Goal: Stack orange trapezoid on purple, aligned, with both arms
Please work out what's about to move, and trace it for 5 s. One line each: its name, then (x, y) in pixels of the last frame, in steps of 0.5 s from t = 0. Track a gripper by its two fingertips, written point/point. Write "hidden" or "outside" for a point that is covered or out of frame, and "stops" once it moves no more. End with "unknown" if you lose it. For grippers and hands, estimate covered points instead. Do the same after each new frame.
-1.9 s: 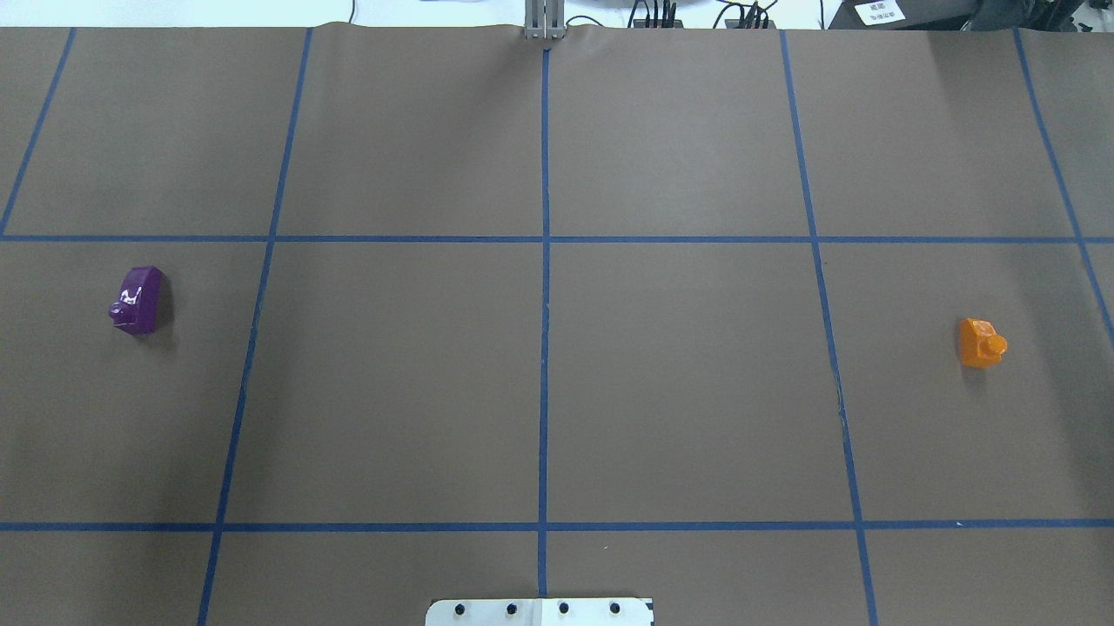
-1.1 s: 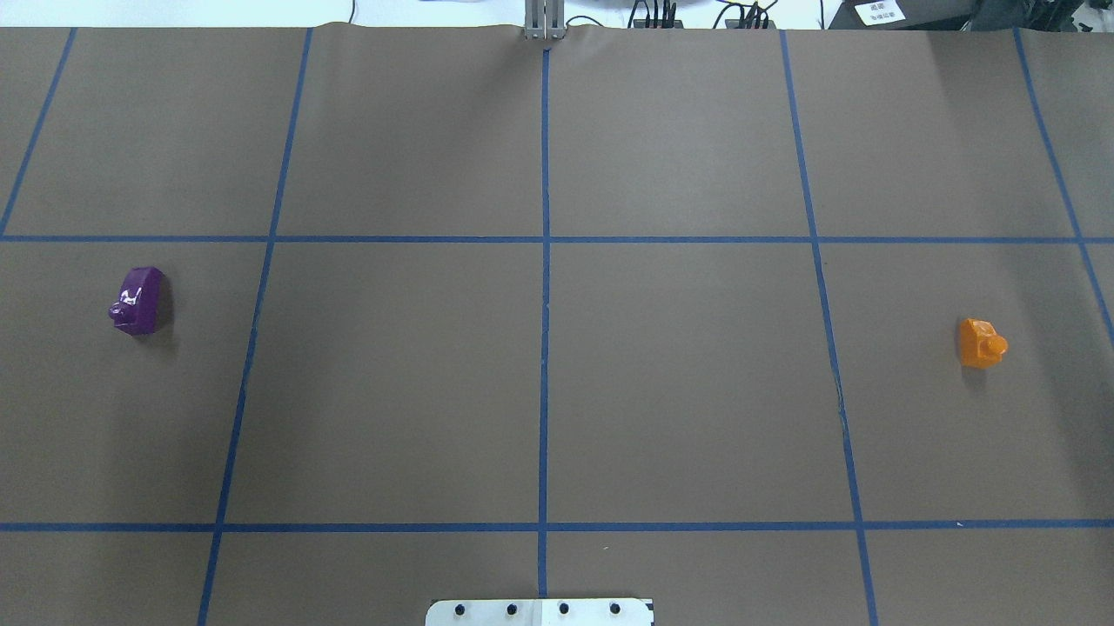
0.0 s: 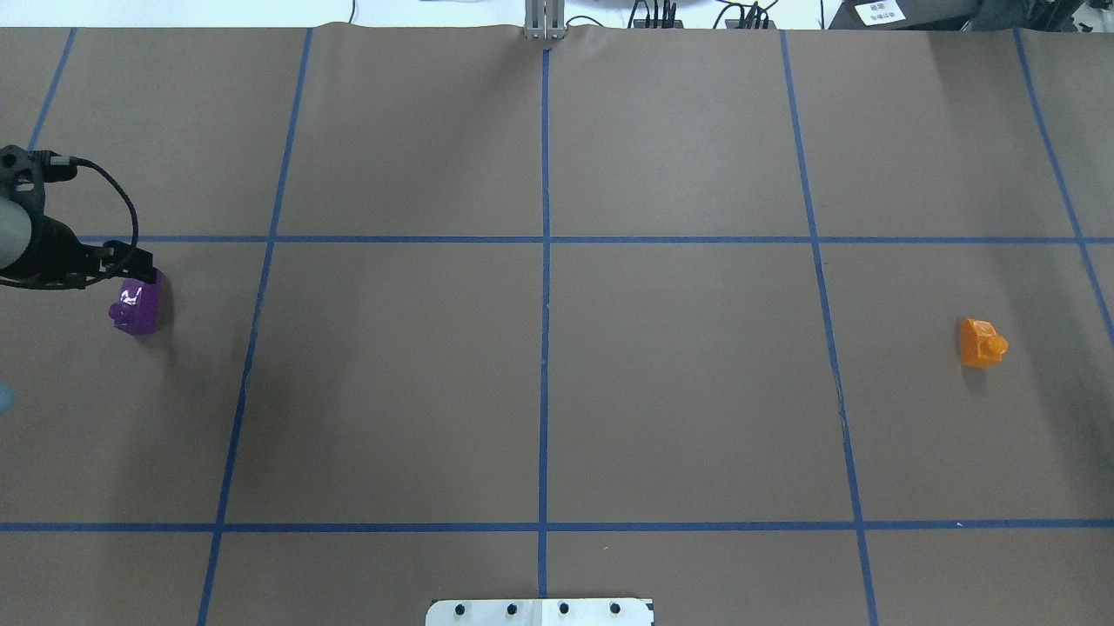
purple trapezoid block: (137, 301) (138, 301) (142, 301) (153, 289) (231, 244) (442, 240) (520, 258) (552, 278) stops
robot's left gripper: (82, 275)/(149, 272) (108, 301)/(170, 299) (125, 307)/(162, 306) (144, 295)/(168, 295) (265, 240)/(289, 243) (435, 243)/(458, 250) (510, 264)/(532, 272) (540, 277)/(561, 286) (531, 272)/(566, 286) (496, 208)/(557, 225) (431, 140)/(503, 155)
robot's right gripper: outside outside outside outside outside outside outside outside outside (1111, 207)/outside (1018, 281)/(1085, 286)

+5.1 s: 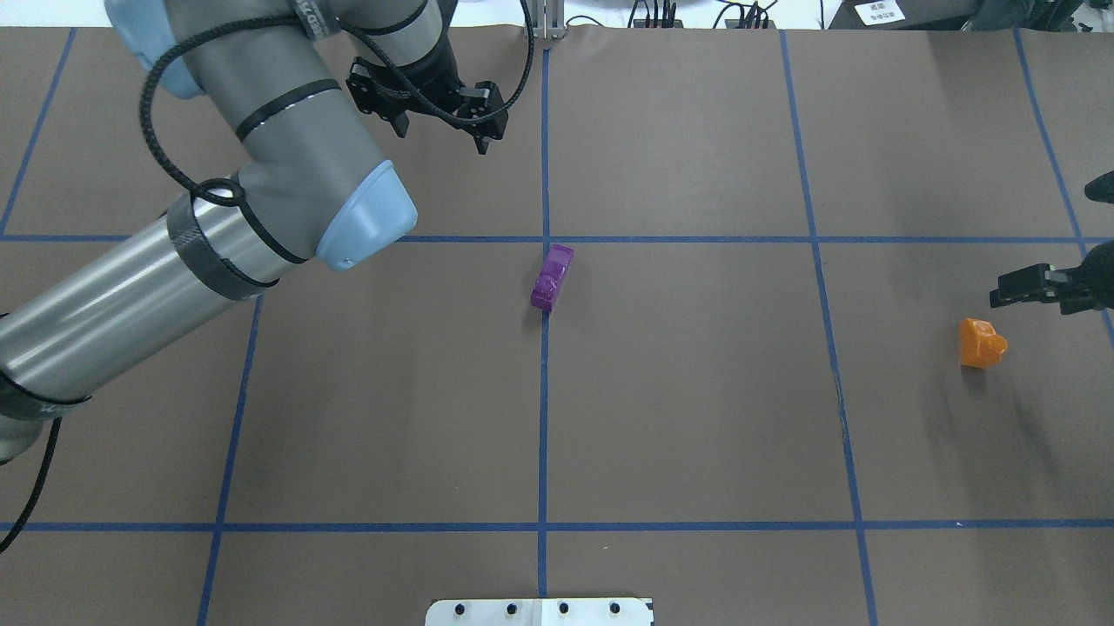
orange trapezoid block: (982, 343) (982, 343) (982, 343) (979, 343) (972, 339) (939, 313) (816, 267) (638, 271) (546, 272) stops
robot's left gripper: (418, 134)/(491, 150) (360, 122)/(434, 142) (349, 126)/(423, 146) (345, 129)/(418, 149) (343, 131)/(416, 151) (327, 137)/(400, 158) (210, 122)/(280, 150) (19, 111)/(86, 148) outside/(38, 162) stops
robot's right gripper: (1004, 293)/(1070, 298) (968, 328)/(1034, 335) (958, 334)/(1023, 340) (948, 342)/(1003, 348) (954, 348)/(979, 351) (933, 318)/(956, 321) (804, 264)/(827, 269) (620, 269)/(645, 275) (536, 278)/(559, 286) (532, 273)/(554, 283) (529, 266)/(551, 276)

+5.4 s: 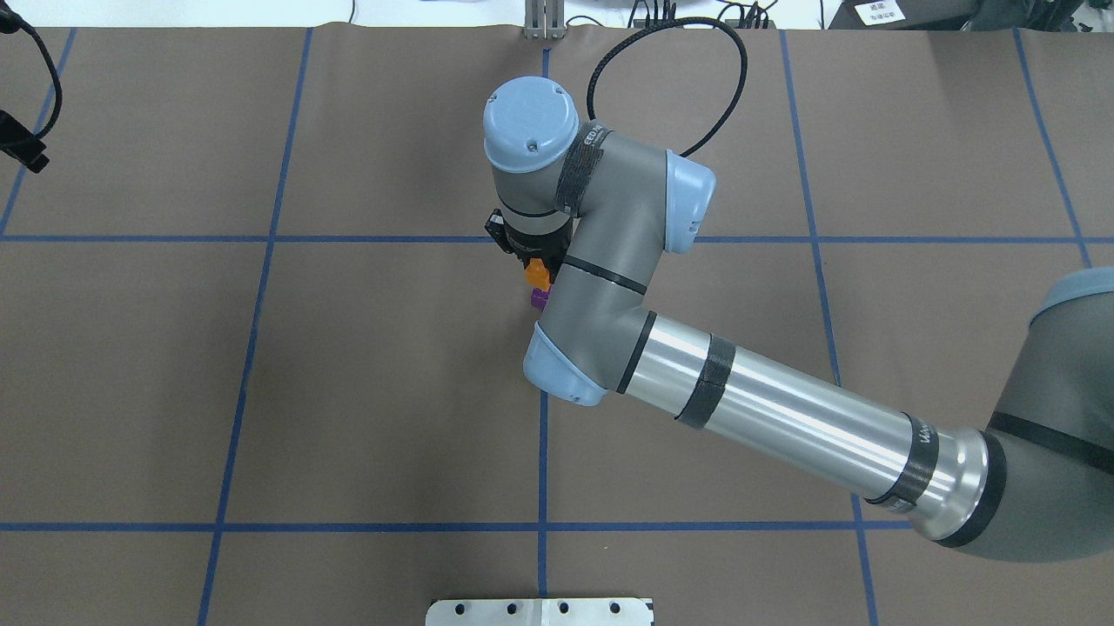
robot's left gripper: outside/(39, 165) outside/(39, 164) outside/(39, 165) outside/(40, 166) outside/(40, 166) outside/(40, 166) outside/(38, 161) outside outside outside outside
robot's right gripper: (533, 266)/(555, 276) (538, 269)/(559, 278) (537, 271)/(558, 280) (538, 272)/(559, 281) (535, 272)/(556, 281) (532, 267)/(556, 278) (510, 220)/(568, 250) (616, 152)/(693, 178) (904, 134)/(984, 135) outside outside

